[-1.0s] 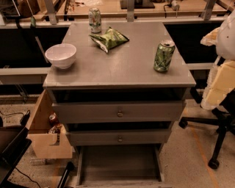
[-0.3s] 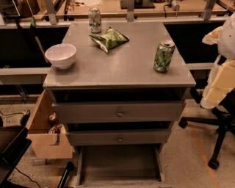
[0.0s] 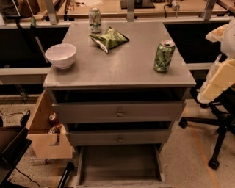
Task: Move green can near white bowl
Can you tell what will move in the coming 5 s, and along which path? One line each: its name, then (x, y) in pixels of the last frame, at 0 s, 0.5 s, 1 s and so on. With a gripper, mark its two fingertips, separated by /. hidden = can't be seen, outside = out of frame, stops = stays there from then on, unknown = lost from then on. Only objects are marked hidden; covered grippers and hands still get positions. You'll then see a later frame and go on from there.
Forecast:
green soda can: (164, 56) (164, 56) (164, 56) (164, 56) (164, 56) (164, 56) (164, 56) (164, 56) (164, 53) (163, 52) (157, 48)
robot gripper with cream fingers: (201, 100)/(207, 37) (202, 83)/(222, 31) (196, 61)/(228, 22) (194, 61)/(226, 24) (186, 58)/(216, 27) (175, 54)/(203, 30) (166, 55)/(192, 34) (158, 56)/(178, 40) (157, 53)/(169, 44) (155, 51)/(166, 43) (150, 48)/(160, 38)

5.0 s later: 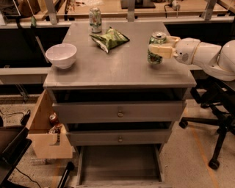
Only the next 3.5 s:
green soda can: (157, 48) (130, 48) (105, 51) (88, 55) (82, 57) (81, 59) (80, 61) (79, 61)
robot gripper with cream fingers: (150, 48)/(160, 38) (124, 48)/(132, 38) (98, 51)/(106, 40) (82, 55)/(89, 43) (75, 58)/(82, 45) (74, 60)/(81, 47) (73, 62)/(80, 49) (71, 63)/(78, 49)

